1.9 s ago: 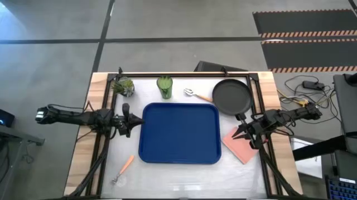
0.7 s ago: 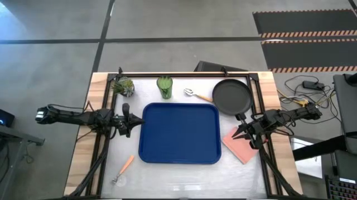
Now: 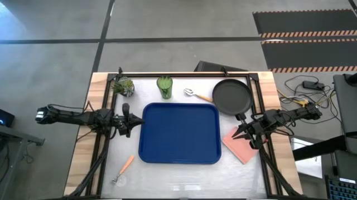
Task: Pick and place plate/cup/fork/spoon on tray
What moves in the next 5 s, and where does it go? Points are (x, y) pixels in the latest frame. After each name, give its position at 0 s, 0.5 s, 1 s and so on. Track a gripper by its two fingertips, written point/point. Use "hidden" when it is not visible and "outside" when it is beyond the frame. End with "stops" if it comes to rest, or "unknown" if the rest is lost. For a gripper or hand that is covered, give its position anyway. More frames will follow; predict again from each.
robot's right gripper: (232, 139)/(231, 139) (232, 140)/(231, 139) (232, 139)/(231, 139) (232, 139)/(231, 139) (232, 139)/(231, 139) (233, 137)/(233, 136) (233, 131)/(232, 130) (233, 131)/(232, 130) (233, 131)/(232, 130) (232, 130)/(232, 129) (230, 123)/(230, 122)

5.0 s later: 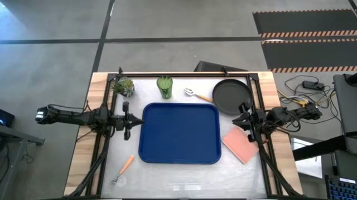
robot's left gripper: (145, 123)/(145, 123) (133, 123)/(133, 123) (132, 113)/(132, 113) (151, 105)/(151, 105) (160, 98)/(160, 98) (163, 86)/(163, 86) (166, 83)/(166, 83) (166, 83)/(167, 89) (167, 84)/(168, 92) (167, 85)/(168, 92) (165, 90)/(165, 90)
robot's right gripper: (230, 123)/(230, 122) (232, 110)/(232, 109) (233, 107)/(234, 107) (228, 107)/(228, 107) (223, 105)/(223, 104) stops

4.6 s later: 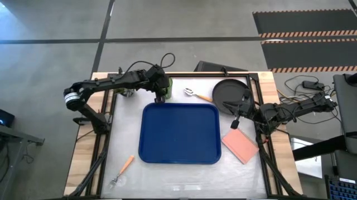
green cup: (165, 88) (162, 83) (158, 85) (152, 104) (150, 111) (152, 110) stops
robot's left gripper: (166, 87)/(167, 92) (165, 87)/(165, 88) (162, 89)/(162, 89) (153, 109)/(153, 109) (156, 112)/(156, 112) (160, 113)/(160, 113) stops

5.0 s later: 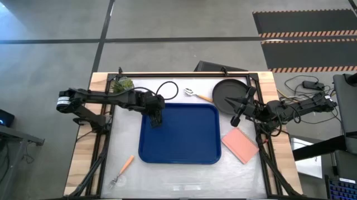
spoon with wooden handle: (197, 95) (197, 95) (197, 95) (197, 95) (197, 95) (197, 95) (197, 95) (197, 95) (197, 95) (197, 93) (195, 86)
robot's left gripper: (159, 111)/(160, 113) (159, 108)/(160, 113) (155, 102)/(156, 107) (157, 99)/(158, 105) (152, 101)/(153, 107) (148, 101)/(149, 107) stops
robot's right gripper: (225, 98)/(226, 97) (225, 98)/(226, 97) (224, 99)/(224, 98) (206, 101)/(206, 100) (198, 94)/(198, 93) (196, 89)/(197, 88) (191, 94)/(192, 89) (195, 94)/(197, 88) (197, 97)/(198, 92) (197, 94)/(197, 94) (193, 84)/(194, 83)

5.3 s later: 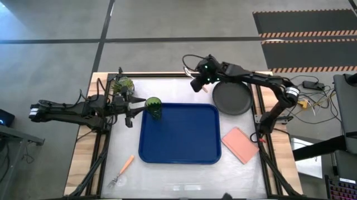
spoon with wooden handle: (195, 79) (191, 107) (200, 126) (205, 130) (208, 131) (211, 132) stops
robot's right gripper: (194, 80)/(194, 79) (189, 107)/(190, 107) (197, 129)/(198, 129) (204, 134)/(205, 134) (208, 134)/(208, 134) (207, 134)/(209, 134) (209, 133)/(215, 133) (207, 132)/(212, 131) (213, 136)/(213, 136) (213, 138)/(213, 138) (211, 139)/(211, 139)

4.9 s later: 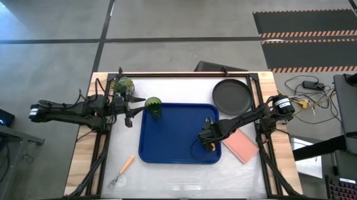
robot's left gripper: (145, 99)/(146, 106) (145, 99)/(146, 106) (145, 99)/(146, 106) (145, 99)/(146, 106) (150, 106)/(150, 112) (149, 119)/(148, 123) (145, 168)/(144, 169) (123, 182)/(124, 182) (119, 170)/(120, 171) (118, 167)/(123, 171) (121, 170)/(125, 175)
robot's right gripper: (211, 139)/(211, 139) (211, 138)/(211, 138) (211, 138)/(211, 138) (211, 137)/(211, 137) (205, 127)/(205, 127) (204, 121)/(204, 121) (210, 118)/(210, 118) stops

